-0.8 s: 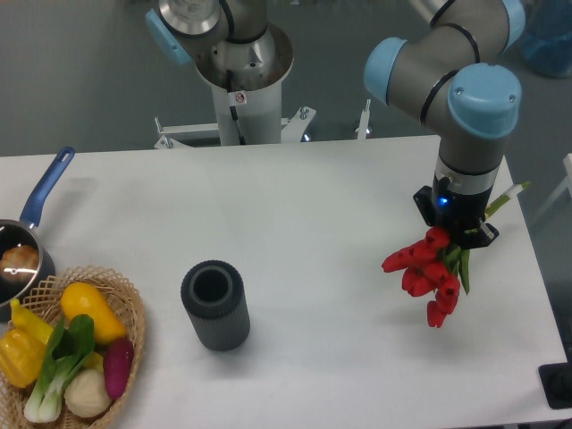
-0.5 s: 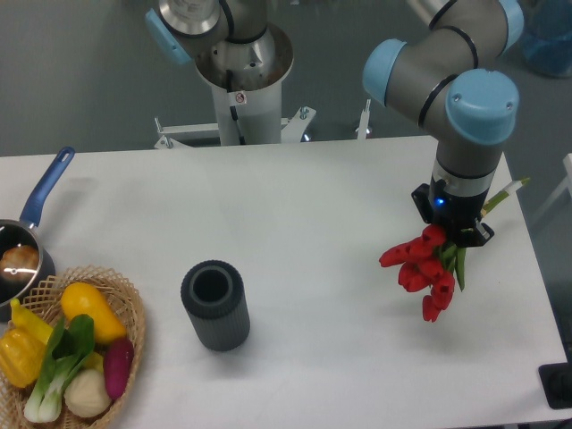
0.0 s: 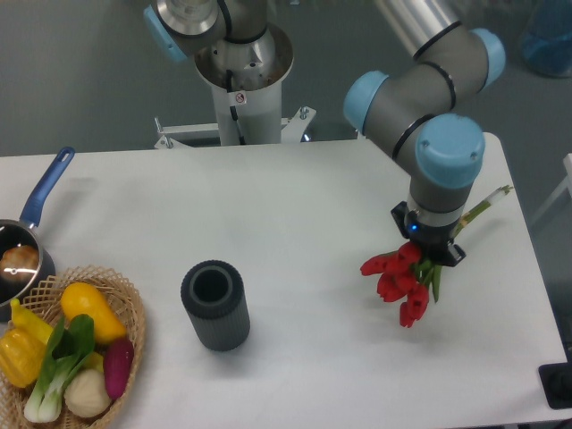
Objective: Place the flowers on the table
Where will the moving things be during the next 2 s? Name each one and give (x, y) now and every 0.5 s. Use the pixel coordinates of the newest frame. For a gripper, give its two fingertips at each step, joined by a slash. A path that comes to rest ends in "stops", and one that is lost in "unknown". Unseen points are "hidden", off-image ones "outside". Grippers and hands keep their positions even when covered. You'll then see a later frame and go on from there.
red tulip bouquet: (417, 264) (377, 281) (360, 290) (343, 300) (333, 305)
black robot gripper: (426, 248)/(438, 256) (387, 265)/(399, 274) (387, 263)/(414, 280) (386, 260)/(429, 286) (386, 258)/(438, 289)

